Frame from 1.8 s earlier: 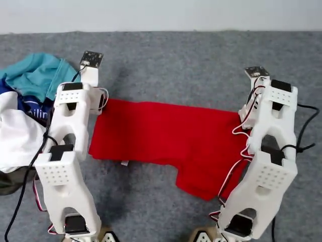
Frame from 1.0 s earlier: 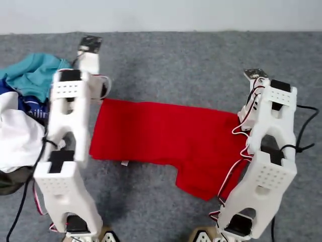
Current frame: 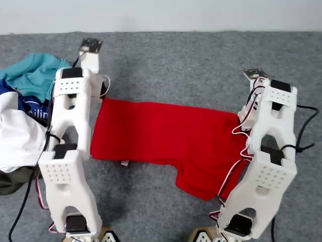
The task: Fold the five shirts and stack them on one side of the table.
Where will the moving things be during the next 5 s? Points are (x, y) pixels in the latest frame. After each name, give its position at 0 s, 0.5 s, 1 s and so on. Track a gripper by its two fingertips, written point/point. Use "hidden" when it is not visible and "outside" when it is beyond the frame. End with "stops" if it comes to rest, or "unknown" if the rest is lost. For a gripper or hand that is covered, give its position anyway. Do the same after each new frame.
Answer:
left gripper: (95, 99)/(104, 99) (105, 106)/(109, 106) (97, 104)/(101, 105) (94, 91)/(104, 92) (103, 106)/(115, 107) (105, 136)/(111, 137) (106, 147)/(109, 149) (106, 147)/(109, 149) (106, 148)/(109, 149) (106, 148)/(109, 149) (105, 152)/(109, 153)
right gripper: (243, 132)/(247, 133) (243, 133)/(247, 134) (243, 134)/(247, 135) (252, 120)/(258, 122) (237, 159)/(247, 156) (218, 186)/(229, 175) (210, 197)/(222, 184) (211, 181)/(223, 167) (211, 176)/(223, 163) (205, 197)/(216, 182) (203, 197)/(206, 192)

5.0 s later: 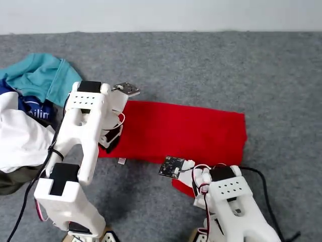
red shirt: (173, 140) (172, 139) (171, 138) (168, 134) (167, 132) (166, 131) stops
right gripper: (203, 197)/(206, 192) (202, 192)/(204, 188) (201, 181)/(203, 177) (200, 160)/(202, 157) (202, 147)/(204, 144) (205, 138)/(208, 136) (209, 130)/(212, 128) (204, 130)/(207, 128) (201, 131)/(204, 129) (208, 139)/(211, 136) (215, 146)/(218, 143)

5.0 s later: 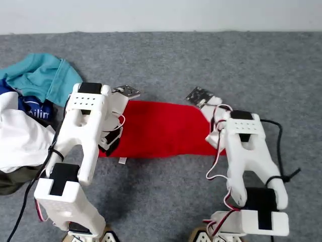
red shirt: (166, 129) (167, 130) (167, 133) (167, 132) (167, 132) (167, 132) (167, 132) (166, 132) (166, 132) (165, 132) (152, 132)
left gripper: (105, 154)/(108, 156) (105, 154)/(108, 156) (105, 154)/(108, 156) (105, 154)/(108, 156) (105, 154)/(108, 156) (103, 151)/(107, 153) (78, 132)/(89, 133) (81, 133)/(102, 131) (87, 134)/(106, 131) (96, 132)/(104, 131) (84, 132)/(87, 131)
right gripper: (215, 146)/(218, 143) (216, 151)/(219, 148) (215, 158)/(218, 156) (194, 155)/(197, 153) (182, 154)/(185, 151) (183, 148)/(186, 146) (205, 147)/(209, 144) (206, 149)/(209, 146) (206, 151)/(209, 149) stops

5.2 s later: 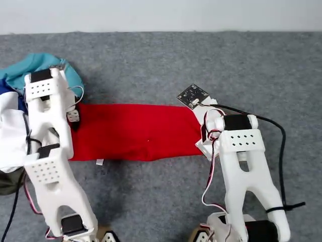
red shirt: (144, 132) (151, 131) (168, 131) (176, 131) (182, 129) (184, 129) (186, 129) stops
left gripper: (73, 132)/(76, 132) (108, 120)/(111, 121) (152, 117)/(155, 118) (178, 123)/(181, 124) (199, 126)/(202, 128) (209, 127)/(212, 130) (210, 125)/(218, 131) (195, 111)/(208, 119) (155, 94)/(169, 98) (130, 94)/(143, 96) (134, 98)/(146, 100)
right gripper: (206, 152)/(209, 149) (220, 151)/(223, 149) (245, 152)/(249, 151) (248, 153)/(251, 151) (248, 153)/(251, 151) (257, 153)/(261, 152) (260, 153)/(263, 152) (260, 153)/(264, 152) (239, 145)/(242, 143) (203, 133)/(206, 131) (191, 135)/(195, 132)

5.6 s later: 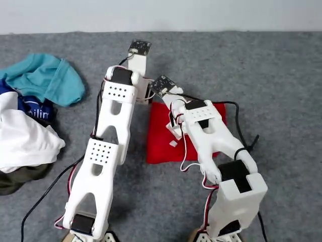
red shirt: (186, 132) (188, 134) (195, 141) (195, 142) (195, 142) (195, 142) (194, 141) (193, 140) (192, 138) (190, 136) (190, 135)
left gripper: (139, 103)/(150, 105) (145, 108)/(155, 110) (148, 117)/(158, 119) (148, 117)/(158, 119) (143, 117)/(154, 119) (138, 116)/(151, 119) (137, 116)/(151, 119) (137, 116)/(151, 119) (137, 116)/(151, 119) (131, 115)/(145, 118) (110, 113)/(123, 113)
right gripper: (178, 137)/(181, 134) (181, 138)/(184, 135) (196, 142)/(199, 140) (198, 156)/(203, 156) (212, 158)/(220, 159) (223, 148)/(232, 144) (221, 143)/(231, 138) (218, 141)/(224, 136) (212, 136)/(217, 132) (206, 131)/(212, 127) (205, 128)/(215, 123)

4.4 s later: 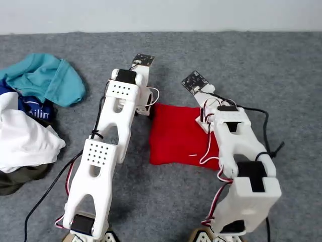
red shirt: (190, 136) (190, 135) (190, 136) (189, 134) (188, 133) (187, 130) (198, 118) (244, 109) (278, 130) (297, 144) (297, 145)
left gripper: (136, 116)/(150, 119) (110, 113)/(124, 113) stops
right gripper: (206, 132)/(211, 128) (205, 125)/(214, 120) (205, 140)/(220, 135) (204, 140)/(216, 136) (203, 137)/(209, 134) (202, 132)/(206, 130) (214, 120)/(218, 120) (256, 118)/(260, 120) (289, 138)/(292, 141) (308, 148)/(309, 154) (309, 145)/(307, 155)

